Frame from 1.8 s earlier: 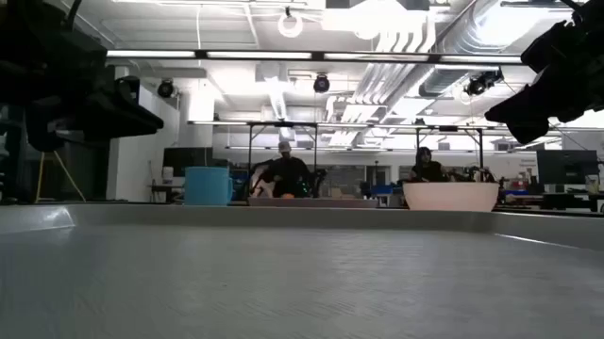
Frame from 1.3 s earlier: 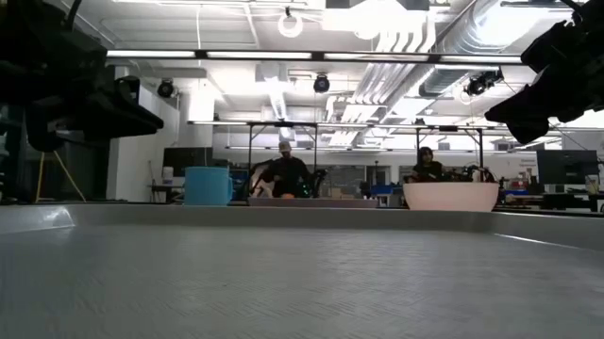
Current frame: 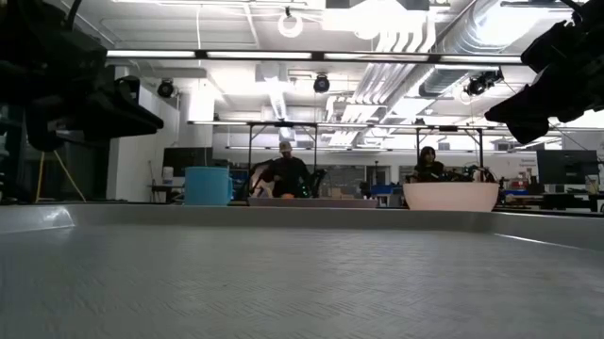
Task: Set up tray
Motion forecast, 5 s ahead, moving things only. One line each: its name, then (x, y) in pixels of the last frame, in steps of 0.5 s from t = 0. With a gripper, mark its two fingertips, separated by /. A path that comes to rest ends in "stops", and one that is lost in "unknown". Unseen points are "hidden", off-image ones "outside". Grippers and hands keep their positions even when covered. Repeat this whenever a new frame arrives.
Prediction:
robot's left gripper: (162, 127)/(154, 133) (162, 131)/(154, 129) (161, 133)/(156, 127) (162, 133)/(157, 127) (162, 133)/(157, 127) (173, 112)/(173, 110) (186, 79)/(191, 79) (200, 128)/(205, 123) (204, 158)/(207, 157) (209, 162)/(215, 160) (202, 182)/(208, 180)
robot's right gripper: (492, 117)/(491, 118) (492, 117)/(491, 118) (492, 117)/(491, 118) (489, 108)/(488, 109) (483, 109)/(482, 110) (473, 99)/(473, 100) (476, 113)/(476, 114) (480, 119)/(480, 120) stops

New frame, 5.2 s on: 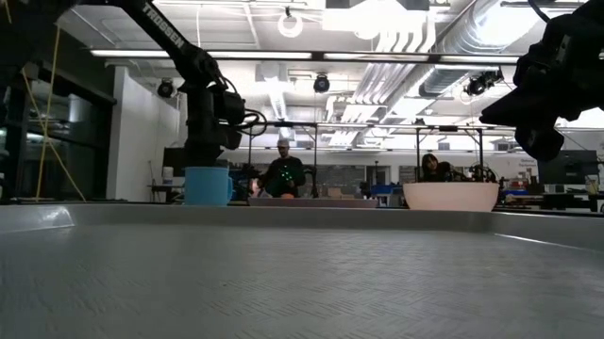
blue mug: (208, 188) (208, 188) (207, 183) (239, 121) (279, 56) (332, 15) (372, 27) (396, 72) (411, 127) (437, 118) (438, 161)
robot's left gripper: (202, 187)/(208, 185) (204, 186)/(207, 185) (203, 184)/(204, 184) (239, 123)/(238, 123) (284, 62)/(284, 62) (339, 12)/(339, 12) (369, 36)/(369, 34) (387, 111)/(388, 110) (402, 132)/(403, 132) (420, 121)/(421, 121) (425, 159)/(426, 159)
robot's right gripper: (485, 119)/(484, 121) (485, 119)/(484, 121) (484, 119)/(484, 121) (484, 118)/(484, 119) (484, 118)/(484, 119) (488, 115)/(488, 117) (495, 114)/(495, 116) (496, 121)/(496, 122) (496, 123)/(495, 125) stops

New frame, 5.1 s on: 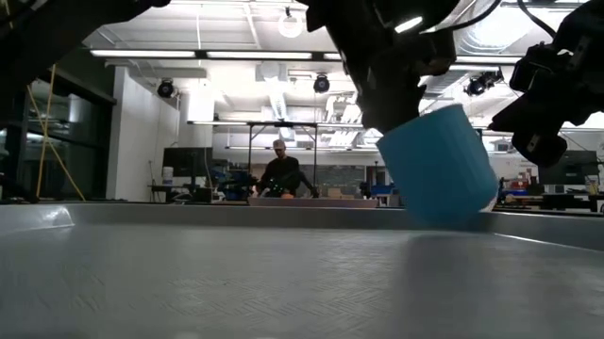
blue mug: (438, 167) (440, 164) (446, 165) (459, 180) stops
robot's left gripper: (425, 159)/(426, 158) (427, 158)/(428, 157) (437, 153)/(438, 152) (436, 153)/(441, 149) (434, 148)/(440, 141) (409, 90)/(414, 84) (320, 96)/(324, 95) (304, 104)/(307, 105) (290, 96)/(292, 97) (272, 70)/(272, 67) (258, 46)/(251, 37)
robot's right gripper: (495, 126)/(495, 128) (496, 127)/(495, 128) (496, 127)/(495, 128) (496, 127)/(495, 128) (496, 127)/(495, 128) (496, 127)/(496, 129) (496, 124)/(495, 126) (484, 81)/(483, 83) (483, 16)/(483, 17) (419, 17)/(421, 26) (361, 71)/(362, 79)

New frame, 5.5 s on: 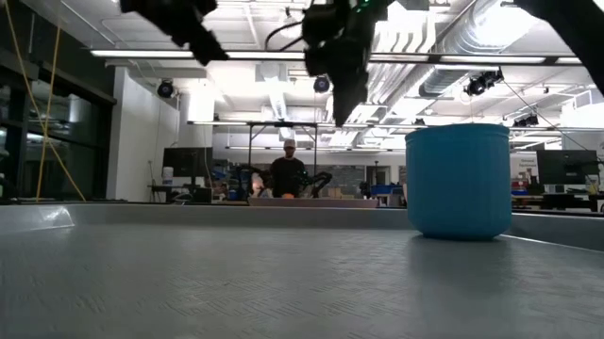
mauve plate: (312, 203) (312, 203) (312, 203) (312, 203) (312, 203) (312, 203) (313, 203) (313, 203) (314, 202) (320, 172) (326, 141)
robot's left gripper: (227, 59)/(217, 46) (194, 64)/(186, 52) (184, 54)/(175, 42) (176, 62)/(165, 51) (176, 63)/(164, 53) (173, 66)/(161, 55) stops
robot's right gripper: (337, 122)/(339, 127) (306, 155)/(311, 158) (282, 161)/(289, 162) (279, 191)/(286, 188) (287, 212)/(295, 204) (285, 223)/(294, 215) (284, 225)/(291, 221) (285, 225)/(288, 223) (288, 221)/(288, 221) (289, 171)/(289, 171) (296, 110)/(296, 110)

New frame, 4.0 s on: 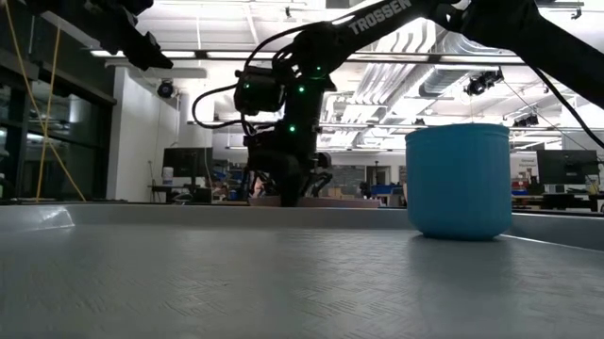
mauve plate: (314, 202) (320, 172) (326, 141) (317, 73) (309, 6) (396, 0) (467, 33) (448, 66) (439, 65) (431, 65) (427, 71)
robot's right gripper: (288, 221)/(288, 221) (289, 171)/(289, 171) (296, 110)/(296, 110) outside outside outside outside outside outside outside outside

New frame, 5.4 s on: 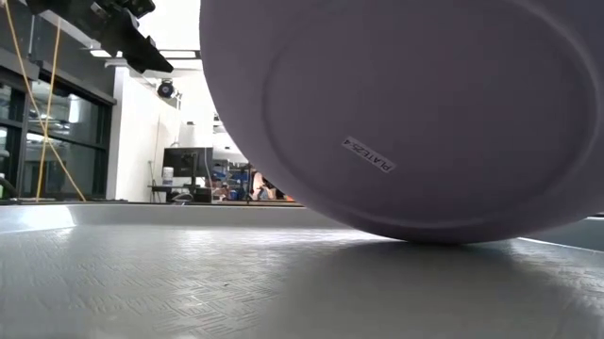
mauve plate: (425, 75) (413, 171) (406, 228) (407, 228) (421, 228) (440, 229) (458, 230) (477, 232) stops
robot's right gripper: outside outside (352, 96)/(352, 96) (496, 209)/(496, 209) outside outside outside outside (389, 13)/(389, 13) (441, 82)/(441, 82) (430, 156)/(430, 156)

